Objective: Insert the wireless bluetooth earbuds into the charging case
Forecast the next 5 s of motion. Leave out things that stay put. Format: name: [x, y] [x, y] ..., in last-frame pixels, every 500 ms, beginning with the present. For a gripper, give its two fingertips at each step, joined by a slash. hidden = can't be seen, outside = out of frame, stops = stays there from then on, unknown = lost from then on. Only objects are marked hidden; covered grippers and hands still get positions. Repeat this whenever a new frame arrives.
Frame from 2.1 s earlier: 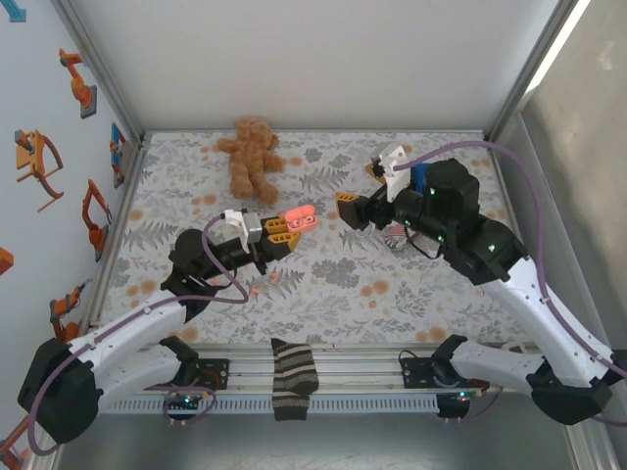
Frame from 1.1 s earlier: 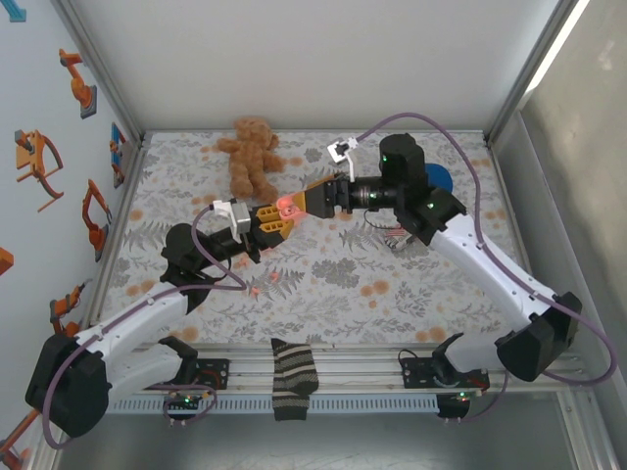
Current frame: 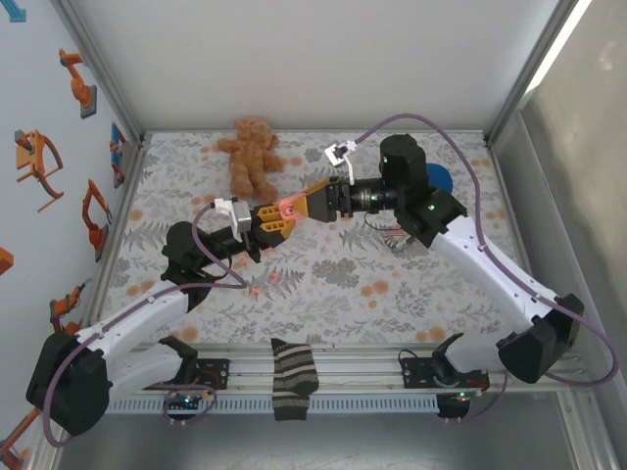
pink earbud charging case: [293, 208] [291, 213] [289, 219] [287, 224] [288, 226] [290, 227] [297, 220] [304, 213] [317, 219] [330, 229] [341, 237]
robot's left gripper: [290, 216]/[292, 223] [291, 217]/[293, 223] [286, 221]/[289, 228] [281, 230]/[283, 237] [282, 233]/[284, 241] [284, 234]/[285, 242] [286, 235]/[288, 243] [278, 222]/[287, 252] [223, 219]/[256, 246] [212, 225]/[247, 246] [211, 227]/[247, 246]
robot's right gripper: [295, 205]/[302, 198] [300, 206]/[307, 196] [320, 213]/[333, 192] [312, 241]/[316, 212] [298, 243]/[299, 219] [293, 240]/[294, 223] [293, 235]/[293, 226] [299, 225]/[300, 217] [323, 215]/[328, 212] [335, 229]/[340, 229] [340, 234]/[344, 235]

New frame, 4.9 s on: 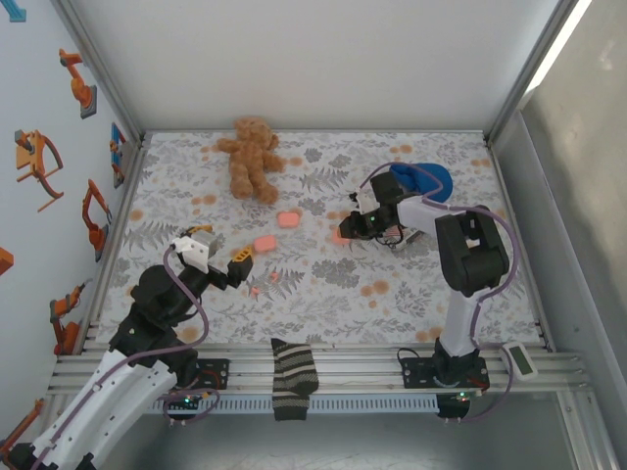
robot's left gripper: [212, 227]/[247, 246] [211, 227]/[246, 246] [206, 224]/[242, 240] [190, 231]/[228, 238] [180, 242]/[218, 242] stops
robot's right gripper: [340, 235]/[344, 235] [340, 233]/[347, 234] [346, 232]/[357, 233] [341, 209]/[366, 201] [321, 212]/[335, 184] [302, 224]/[304, 193] [294, 229]/[295, 203] [294, 234]/[292, 211] [295, 234]/[293, 215] [293, 231]/[291, 215] [292, 227]/[291, 216]

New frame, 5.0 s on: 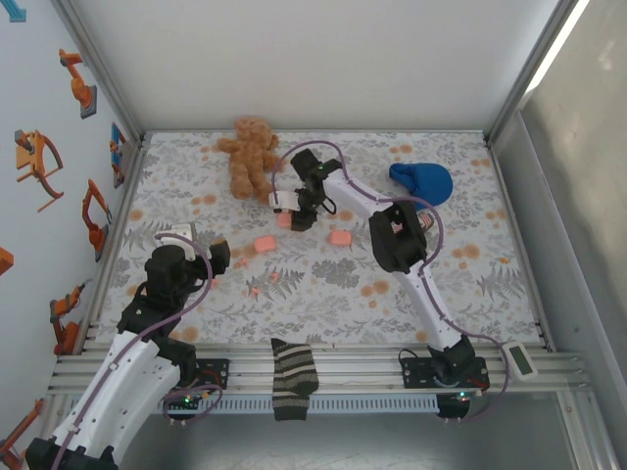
pink earbud charging case: [287, 219] [298, 211] [313, 208] [315, 210] [315, 214] [312, 212] [311, 211] [306, 214] [301, 223] [298, 223] [295, 224]
robot's left gripper: [183, 243]/[219, 242] [192, 234]/[227, 235] [238, 206]/[260, 213] [285, 211]/[294, 218] [306, 217]/[312, 223] [308, 221]/[312, 225] [309, 222]/[311, 224] [305, 220]/[307, 223] [293, 235]/[296, 243] [292, 230]/[295, 239] [291, 229]/[294, 238]
robot's right gripper: [292, 227]/[291, 216] [302, 219]/[302, 206] [316, 219]/[317, 203] [318, 223]/[320, 206] [316, 229]/[317, 212] [316, 225]/[318, 208] [315, 224]/[317, 206] [312, 229]/[315, 197] [314, 228]/[327, 184] [309, 236]/[318, 195] [302, 227]/[312, 187]

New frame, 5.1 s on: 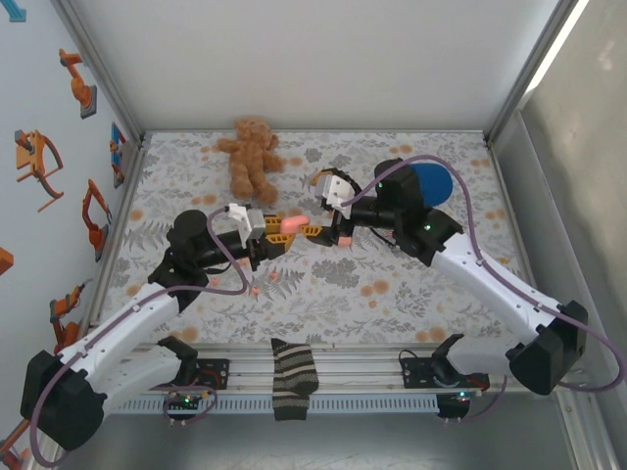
pink earbud charging case: [295, 224] [293, 222] [292, 220] [291, 220] [284, 220] [258, 226] [232, 232] [223, 234] stops
robot's left gripper: [291, 228]/[294, 238] [289, 227]/[292, 236] [288, 225]/[291, 235] [289, 229]/[292, 239] [282, 227]/[286, 237] [250, 237]/[257, 246] [231, 242]/[237, 249] [222, 243]/[228, 249] stops
robot's right gripper: [301, 226]/[311, 187] [298, 223]/[308, 184] [298, 220]/[308, 182] [297, 208]/[309, 168] [306, 201]/[323, 160] [314, 211]/[338, 189] [285, 257]/[300, 242] [258, 283]/[262, 258] [254, 295]/[253, 276] [254, 295]/[252, 280] [254, 296]/[252, 286]

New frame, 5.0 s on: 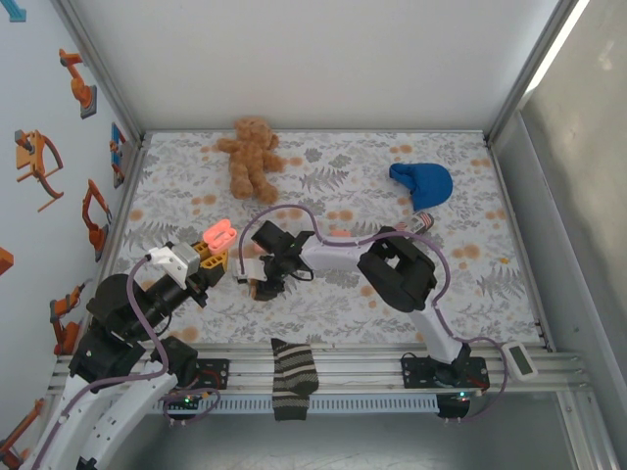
pink earbud charging case: [219, 236] [219, 236] [219, 236] [227, 233] [238, 229] [256, 224] [273, 221] [277, 225] stops
robot's left gripper: [219, 244]/[225, 250] [219, 245]/[225, 251] [219, 245]/[225, 251] [219, 243]/[226, 249] [233, 237]/[239, 243] [256, 235]/[261, 241] [273, 231]/[276, 237] [277, 235]/[280, 242] stops
robot's right gripper: [254, 297]/[252, 286] [253, 294]/[252, 288] [253, 291]/[253, 287] [263, 278]/[263, 274] [286, 245]/[287, 241] [299, 224]/[300, 220] [293, 216]/[293, 212] [280, 221]/[280, 217] [276, 228]/[276, 223] stops

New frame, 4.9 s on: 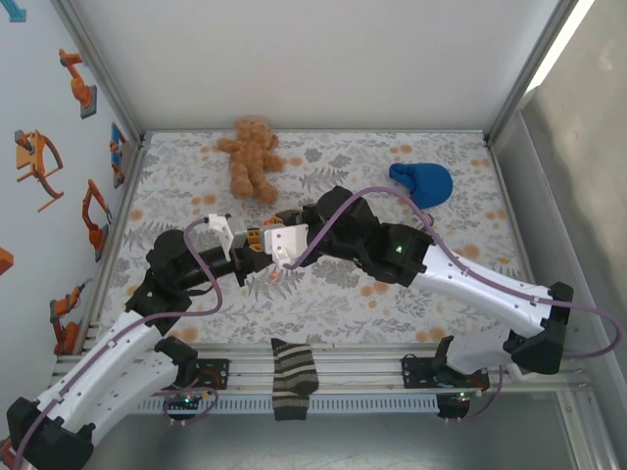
pink earbud charging case: [275, 229] [275, 229] [274, 229] [273, 227] [271, 225] [267, 226] [258, 233] [248, 239] stops
pink wireless earbud: hidden hidden hidden hidden hidden [275, 229] [265, 235] [256, 241] stops
robot's left gripper: [275, 239]/[278, 246] [275, 240]/[278, 247] [275, 240]/[278, 247] [275, 240]/[277, 246] [273, 234]/[276, 241] [266, 236]/[269, 243] [256, 243]/[260, 249] [244, 249]/[248, 256] stops
robot's right gripper: [273, 230]/[273, 223] [272, 233]/[272, 226] [269, 235]/[269, 225] [269, 238]/[268, 223] [283, 224]/[288, 202] [304, 210]/[320, 183] [328, 201]/[365, 174] [314, 225]/[336, 215] [297, 242]/[311, 241] [283, 261]/[294, 261] [271, 270]/[282, 269]

